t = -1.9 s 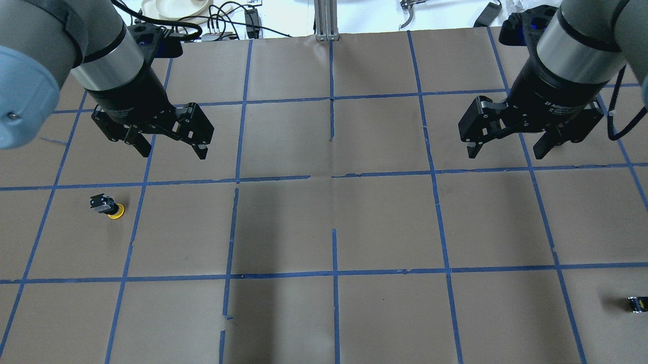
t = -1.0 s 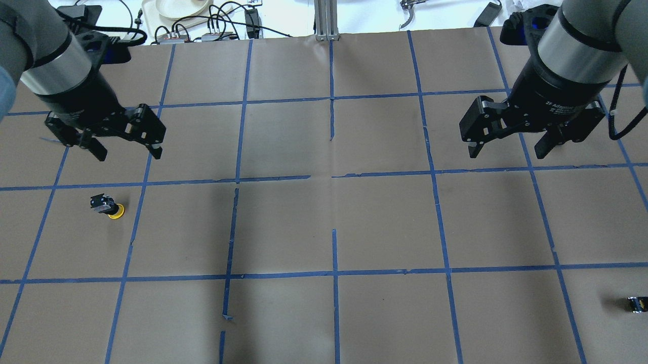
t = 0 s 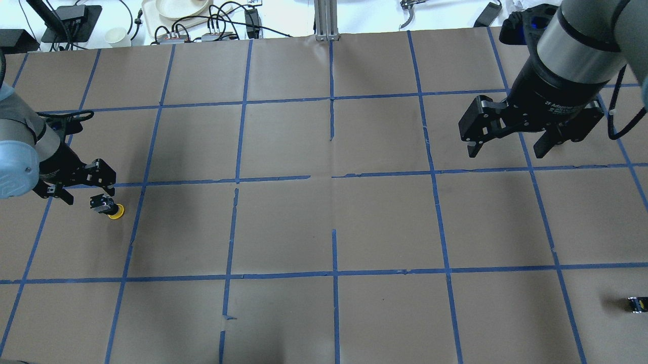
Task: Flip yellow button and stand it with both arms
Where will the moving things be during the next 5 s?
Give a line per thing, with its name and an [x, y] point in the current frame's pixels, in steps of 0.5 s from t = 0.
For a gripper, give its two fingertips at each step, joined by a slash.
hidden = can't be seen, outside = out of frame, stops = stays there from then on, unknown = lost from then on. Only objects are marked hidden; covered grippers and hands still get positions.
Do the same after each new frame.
yellow push button: [107, 206] [107, 206] [107, 206] [151, 188] [235, 147] [283, 111] [291, 90] [318, 85] [346, 81] [359, 83] [363, 83]
robot's left gripper: [75, 202]/[113, 194] [86, 207]/[120, 199] [98, 209]/[114, 205] [142, 190]/[156, 186] [234, 153]/[243, 146] [277, 121]/[277, 111] [286, 104]/[278, 94] [302, 98]/[291, 87] [339, 97]/[328, 86] [352, 99]/[342, 88] [354, 100]/[343, 89]
robot's right gripper: [474, 153]/[535, 153] [474, 153]/[535, 153] [474, 153]/[535, 153] [474, 152]/[535, 153] [471, 152]/[532, 153] [458, 141]/[517, 158] [416, 107]/[461, 149] [396, 55]/[423, 115] [355, 48]/[379, 110] [353, 45]/[376, 106] [369, 42]/[391, 102]

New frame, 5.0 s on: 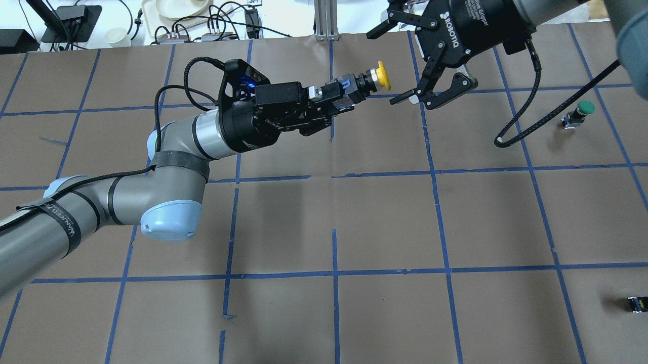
yellow push button: [363, 83] [362, 80] [360, 78] [359, 78] [364, 74] [419, 73] [482, 114] [547, 149] [589, 158] [607, 169] [610, 182]
robot's left gripper: [354, 100]/[343, 89] [354, 101]/[343, 90] [353, 102]/[343, 90] [353, 103]/[341, 88] [348, 106]/[323, 75] [335, 100]/[339, 64] [303, 118]/[332, 88] [208, 149]/[255, 134] [164, 150]/[217, 143] [163, 145]/[216, 139] [162, 143]/[215, 137]
robot's right gripper: [369, 42]/[391, 102] [367, 48]/[386, 99] [362, 58]/[372, 88] [361, 58]/[371, 86] [372, 53]/[381, 80] [430, 47]/[439, 72] [475, 93]/[491, 109] [535, 133]/[555, 135] [577, 147]/[594, 141] [604, 159]/[616, 150] [609, 177]/[616, 167]

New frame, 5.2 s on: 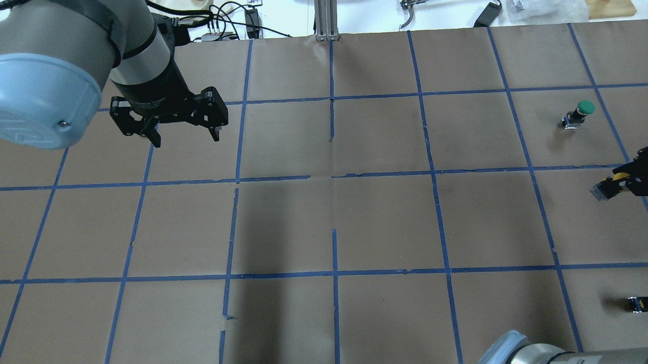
yellow push button: [611, 186] [621, 197] [615, 197] [610, 196] [608, 197] [600, 202] stops
robot's right gripper: [612, 184]/[617, 172] [627, 197]/[630, 184] [622, 197]/[623, 184] [616, 196]/[616, 184] [615, 197]/[615, 184] [618, 201]/[618, 178] [628, 190]/[633, 164] [619, 158]/[647, 142] [528, 144]/[582, 146] [463, 158]/[522, 168] [465, 148]/[523, 162]

